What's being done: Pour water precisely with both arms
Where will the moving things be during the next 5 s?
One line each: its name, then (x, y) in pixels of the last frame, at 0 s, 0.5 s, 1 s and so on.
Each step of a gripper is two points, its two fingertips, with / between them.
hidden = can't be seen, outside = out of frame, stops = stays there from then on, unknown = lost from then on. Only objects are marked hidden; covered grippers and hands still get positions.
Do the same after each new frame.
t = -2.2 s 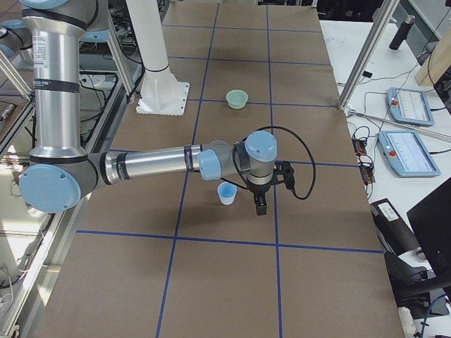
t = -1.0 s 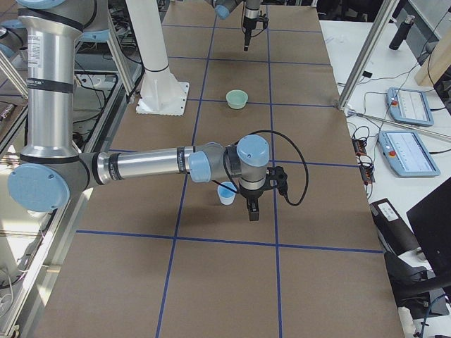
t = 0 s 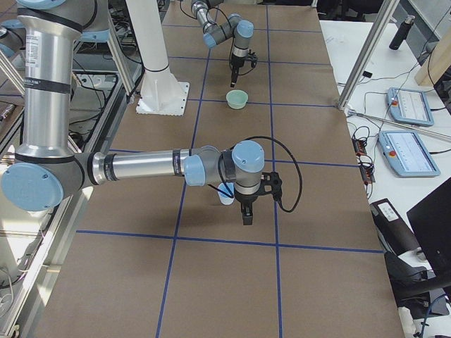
light green bowl: (237, 99) (237, 99) (237, 99) (236, 99) (236, 95) (243, 76) (249, 57) (252, 42) stops
robot's left gripper: (232, 80)/(231, 88) (231, 88)/(231, 96) (232, 91)/(232, 97) (231, 94)/(231, 96) (235, 92)/(235, 92) (247, 74)/(247, 74) (250, 54)/(250, 54) (250, 37)/(250, 38) (250, 33)/(250, 33) (250, 33)/(250, 34) (252, 29)/(251, 33)

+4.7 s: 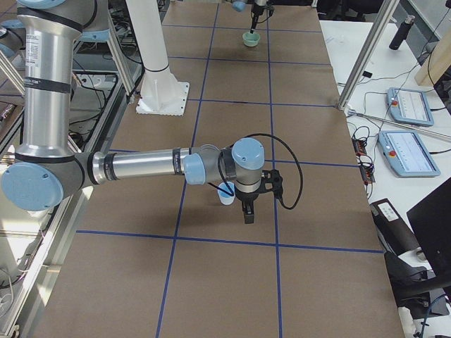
robot's left gripper: (250, 33)/(250, 35) (254, 24)/(253, 29) (262, 4)/(259, 9) outside/(256, 1) outside/(255, 1) stops

